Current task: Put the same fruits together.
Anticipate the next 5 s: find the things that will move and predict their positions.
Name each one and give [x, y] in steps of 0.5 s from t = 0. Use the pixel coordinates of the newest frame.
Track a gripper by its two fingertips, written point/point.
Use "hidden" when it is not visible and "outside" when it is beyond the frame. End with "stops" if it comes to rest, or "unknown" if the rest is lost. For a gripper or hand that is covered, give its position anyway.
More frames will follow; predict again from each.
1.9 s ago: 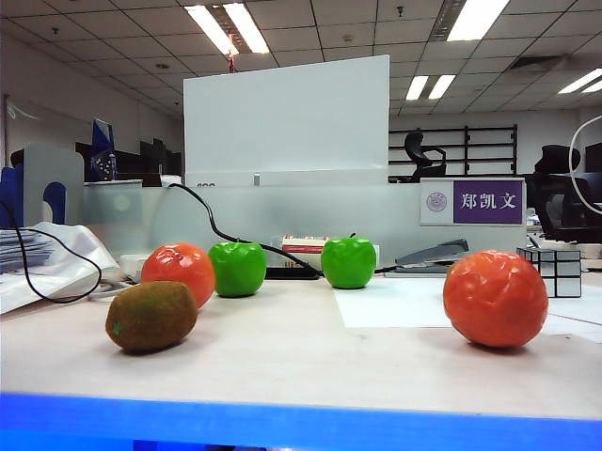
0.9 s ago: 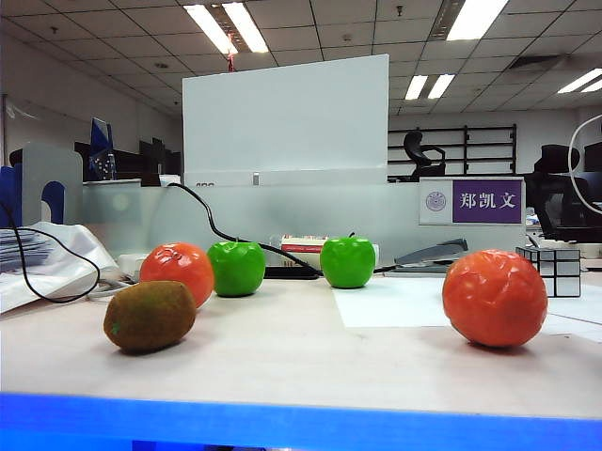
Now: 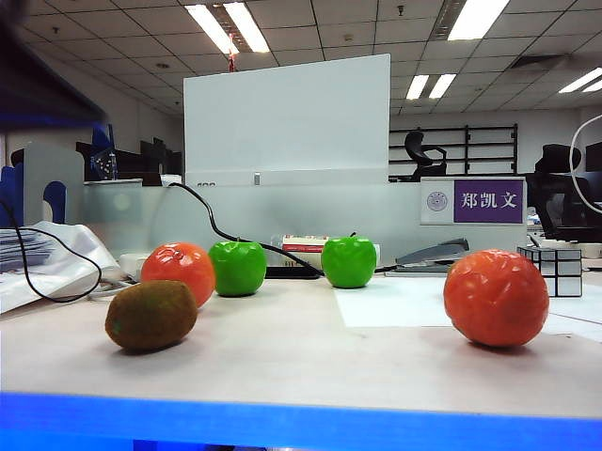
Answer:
brown kiwi: [151, 316] [151, 316] [151, 316] [151, 316] [154, 308] [189, 276] [302, 228] [379, 247] [410, 254] [409, 277] [426, 276]
robot's left gripper: [102, 132]/[104, 128] [87, 214]/[134, 191] [105, 292]/[152, 284] [119, 323]/[166, 318] [134, 332]/[159, 331] [168, 304]/[193, 297] [285, 246]/[310, 244] [363, 253]/[386, 254] [396, 263]/[418, 268] [393, 292]/[414, 301] [413, 283]/[435, 292]
robot's right gripper: outside outside outside outside outside [593, 52]/[593, 52] outside outside outside outside outside

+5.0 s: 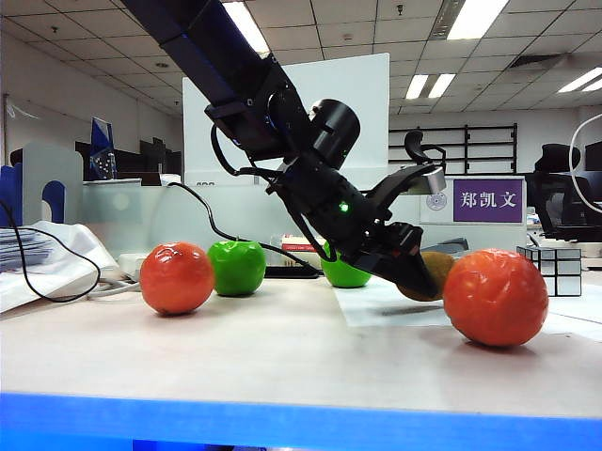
robot's left gripper: [411, 284]/[434, 293] [415, 278]/[438, 287] [408, 274]/[445, 290] [402, 269]/[446, 287] [390, 231]/[432, 244] [303, 285]/[333, 306] [269, 218]/[298, 225] [182, 221]/[207, 230] [161, 226]/[185, 233] [152, 227]/[175, 234] [156, 247]/[179, 253]
robot's right gripper: outside outside outside outside outside outside outside outside [581, 100]/[582, 100] [546, 99]/[547, 99] [527, 95]/[528, 95]

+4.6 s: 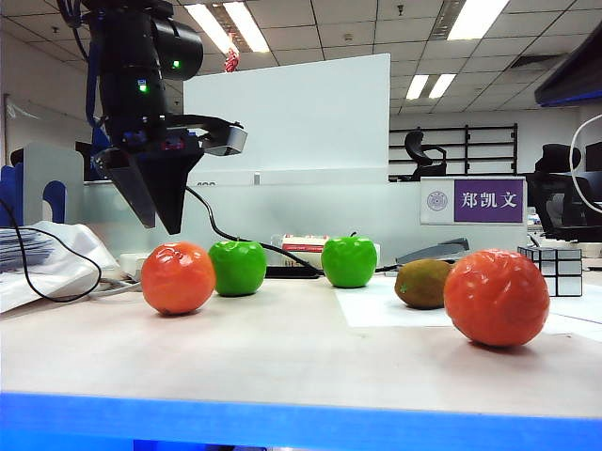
red tomato: [178, 278] [185, 278] [192, 277] [204, 276] [201, 278] [256, 276] [374, 268] [392, 271] [394, 285] [401, 289] [397, 289]
robot's left gripper: [150, 227]/[173, 234] [155, 252]/[177, 260] [161, 266]/[185, 277] [180, 265]/[206, 270] [188, 297]/[212, 299] [223, 306]/[245, 300] [371, 285]/[406, 284] [379, 303]/[418, 304] [381, 307]/[425, 306] [377, 307]/[426, 307] [381, 247]/[428, 241]
robot's right gripper: [540, 96]/[541, 97] [528, 95]/[528, 95] [528, 95]/[528, 95] [532, 97]/[532, 97] [534, 99]/[534, 99] [537, 93]/[538, 93] stops

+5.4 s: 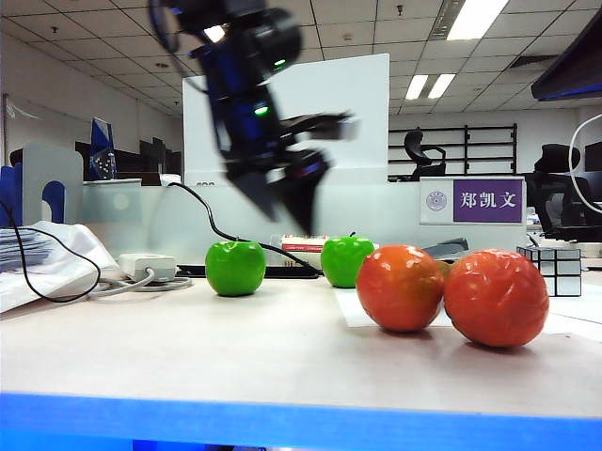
green apple: [236, 268] [236, 268] [236, 268] [236, 268] [236, 268] [240, 268] [243, 267] [261, 251] [291, 259] [308, 266] [309, 267]
robot's left gripper: [272, 221]/[309, 237] [186, 214]/[221, 230] [208, 203]/[240, 216] [212, 228]/[242, 237] [216, 245]/[245, 255] [217, 274]/[246, 285] [224, 269]/[247, 278] [242, 259]/[268, 260] [265, 252]/[292, 247] [291, 276]/[319, 275] [286, 275]/[315, 276]
robot's right gripper: [538, 91]/[538, 91] [538, 92]/[538, 92] [534, 55]/[535, 55] [529, 53]/[529, 53] [530, 51]/[530, 51] [530, 50]/[530, 50] [532, 56]/[532, 57] [535, 59]/[535, 59] [534, 57]/[535, 57] [533, 50]/[533, 50] [533, 50]/[533, 50]

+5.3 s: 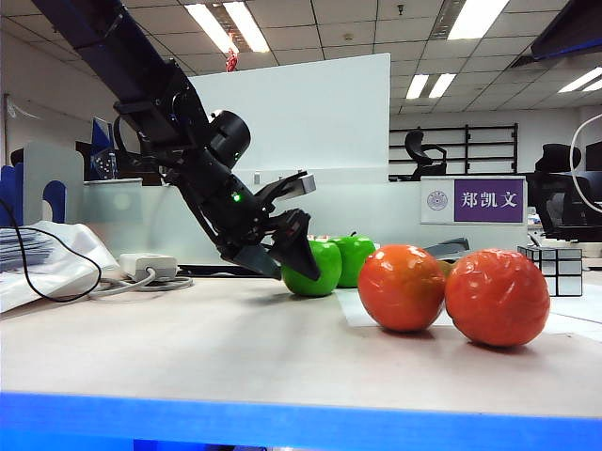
robot's left gripper: [280, 278]/[317, 279] [278, 277]/[317, 280] [271, 210]/[308, 212] [220, 94]/[230, 93] outside outside outside outside outside outside outside
robot's right gripper: [536, 51]/[537, 51] [536, 51]/[536, 51] [527, 37]/[527, 37] outside outside outside outside outside [597, 57]/[597, 57] outside outside

